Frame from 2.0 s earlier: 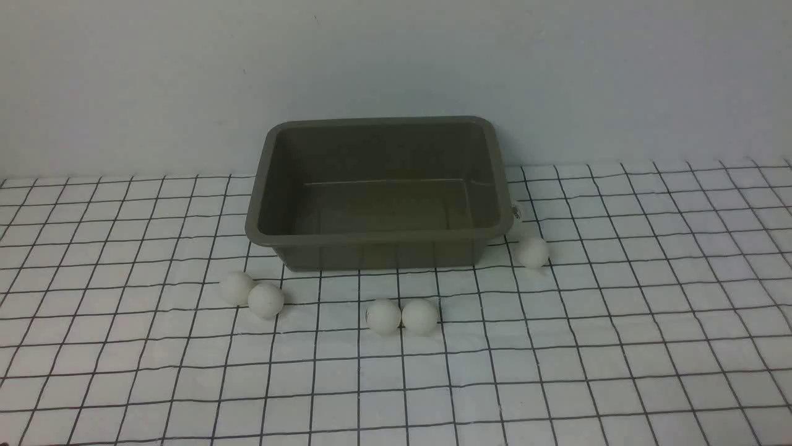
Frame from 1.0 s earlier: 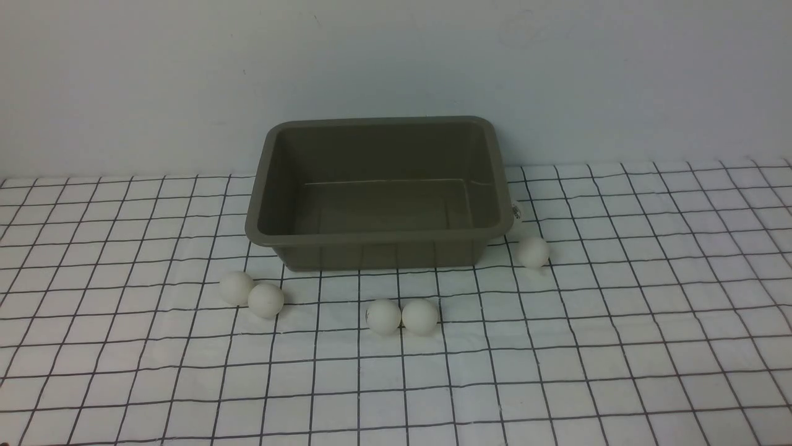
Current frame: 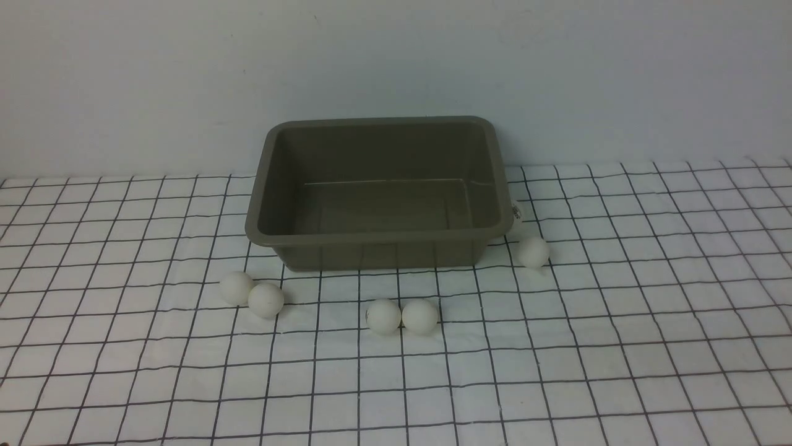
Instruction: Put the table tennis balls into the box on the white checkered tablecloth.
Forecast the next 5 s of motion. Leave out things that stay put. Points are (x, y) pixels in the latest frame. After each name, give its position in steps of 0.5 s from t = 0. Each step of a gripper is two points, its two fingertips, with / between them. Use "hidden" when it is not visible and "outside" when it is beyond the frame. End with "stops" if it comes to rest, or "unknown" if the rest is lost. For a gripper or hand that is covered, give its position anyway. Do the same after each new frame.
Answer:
robot's left gripper: outside outside outside outside (25, 397)/(65, 390) (36, 367)/(93, 381) (27, 329)/(87, 348) stops
robot's right gripper: outside outside outside outside outside (760, 369)/outside (642, 269)/(674, 247) (546, 230)/(573, 216) (526, 234)/(550, 221) (514, 258)/(537, 245) (517, 257)/(541, 243)

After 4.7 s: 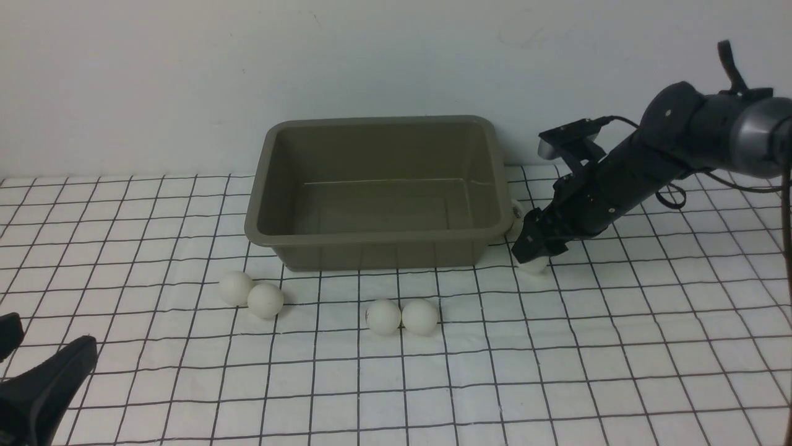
white table tennis ball: (533, 256) hidden hidden (426, 180) (427, 215) (415, 239) (400, 239) (391, 239) (391, 239) (396, 239) (403, 239)
white table tennis ball: (510, 217) (510, 217) (510, 217) (510, 217) (510, 217) (510, 217) hidden hidden hidden hidden (434, 211)
robot's left gripper: (24, 329)/(84, 348) (24, 329)/(84, 348) (24, 329)/(84, 348) (24, 329)/(84, 348) (32, 340)/(91, 360) stops
robot's right gripper: (516, 256)/(540, 243) (517, 267)/(539, 255) (546, 246)/(567, 236) (446, 178)/(461, 166) (439, 174)/(461, 150) (572, 158)/(584, 138) (531, 216)/(538, 193) (498, 221)/(507, 196) (536, 175)/(550, 158) (434, 151)/(444, 136) (451, 115)/(473, 91)

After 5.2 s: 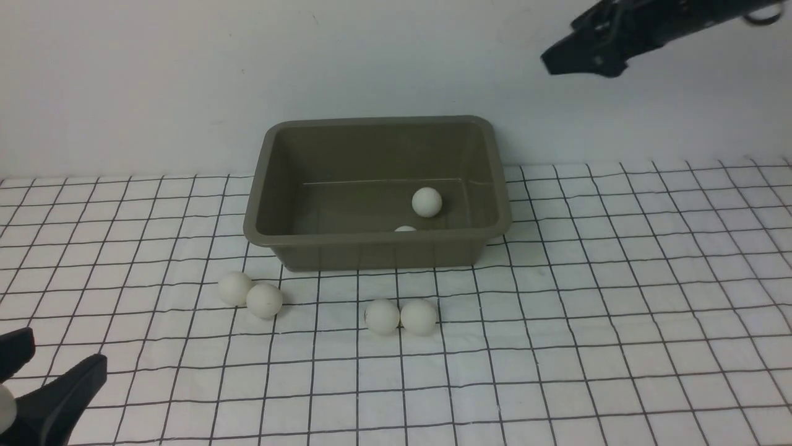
white table tennis ball: (427, 202) (404, 186) (401, 180) (418, 182) (432, 177) (426, 180) (411, 183) (405, 183) (412, 183) stops
robot's left gripper: (35, 344)/(94, 367) (40, 352)/(98, 375) (48, 360)/(104, 383) (55, 371)/(110, 395) (59, 380)/(114, 405) stops
robot's right gripper: (538, 65)/(561, 39) (546, 101)/(572, 73) (452, 347)/(479, 309) (418, 345)/(440, 311) (406, 329)/(428, 297) (421, 334)/(440, 302) (426, 321)/(442, 296) (418, 322)/(439, 292) (410, 319)/(432, 289) (411, 331)/(431, 301) (417, 325)/(431, 301)

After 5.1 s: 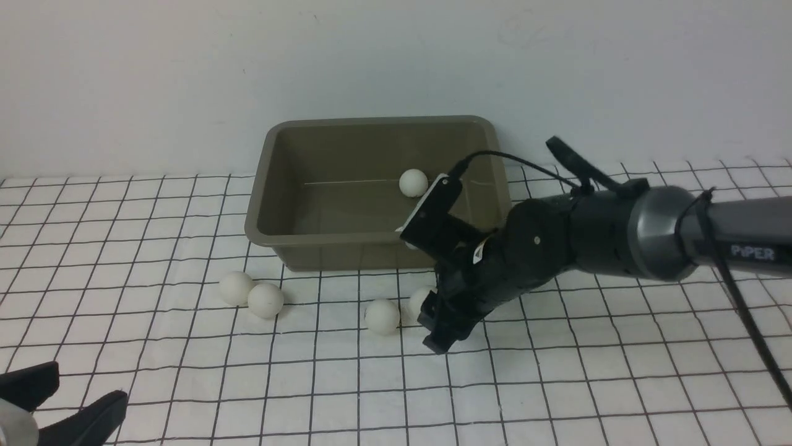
white table tennis ball: (426, 306) (443, 204) (397, 164) (384, 177) (382, 200) (380, 223) stops
robot's left gripper: (59, 380)/(114, 404) (59, 380)/(114, 404) (62, 380)/(116, 404) (62, 380)/(116, 404) (65, 379)/(119, 403) (72, 378)/(125, 402) (76, 378)/(128, 401) (76, 378)/(128, 401) (76, 376)/(128, 402) (84, 390)/(135, 418) (90, 389)/(141, 418)
robot's right gripper: (426, 321)/(440, 296) (462, 233)/(478, 205) (388, 177)/(404, 155) (369, 159)/(395, 131) outside outside outside outside outside (707, 58)/(753, 30) outside

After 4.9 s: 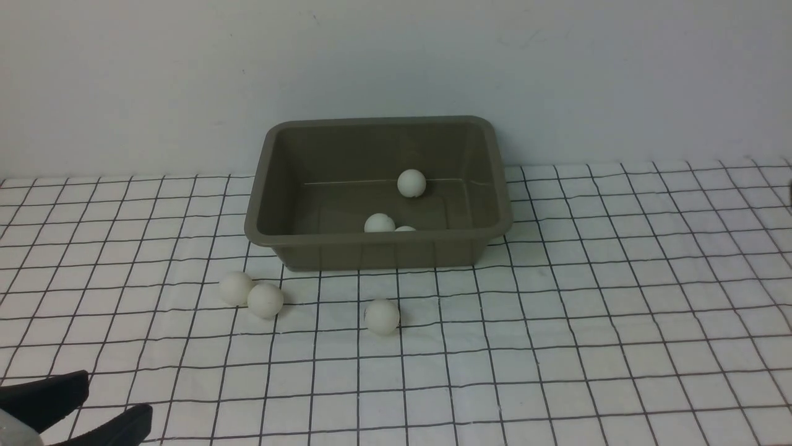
robot's left gripper: (90, 389)/(140, 417) (91, 389)/(141, 418) (91, 388)/(141, 419) (91, 388)/(141, 419) (136, 350)/(182, 379) (267, 261)/(296, 271) (354, 278)/(385, 294) (364, 312)/(396, 325) (374, 309)/(405, 322) (370, 302)/(400, 315) (394, 321)/(418, 332)
robot's right gripper: outside (773, 359)/outside (768, 427)/outside (751, 403)/(788, 391) outside/(783, 435) stops

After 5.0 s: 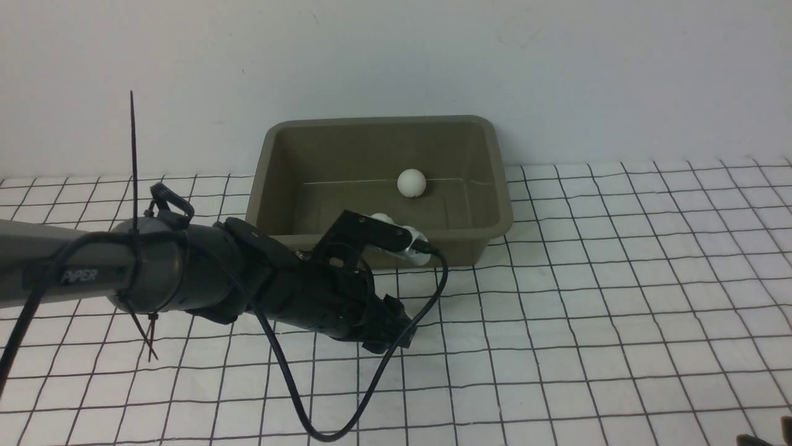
white table tennis ball: hidden (368, 183) (358, 221) (349, 244) (337, 244) (330, 243) (330, 243) (333, 243) (338, 242) stops
white table tennis ball: hidden (266, 300) (266, 300) (266, 300) (266, 300) hidden hidden hidden (313, 201) (321, 209) (329, 218)
robot's left gripper: (394, 321)/(418, 332) (362, 180)/(387, 194) (318, 147)/(354, 168) (291, 139)/(326, 159) (216, 265)/(253, 280) (243, 288)/(277, 302) (252, 292)/(284, 305) (257, 293)/(281, 304) (272, 294)/(296, 304) (309, 149)/(331, 165) (308, 118)/(335, 139)

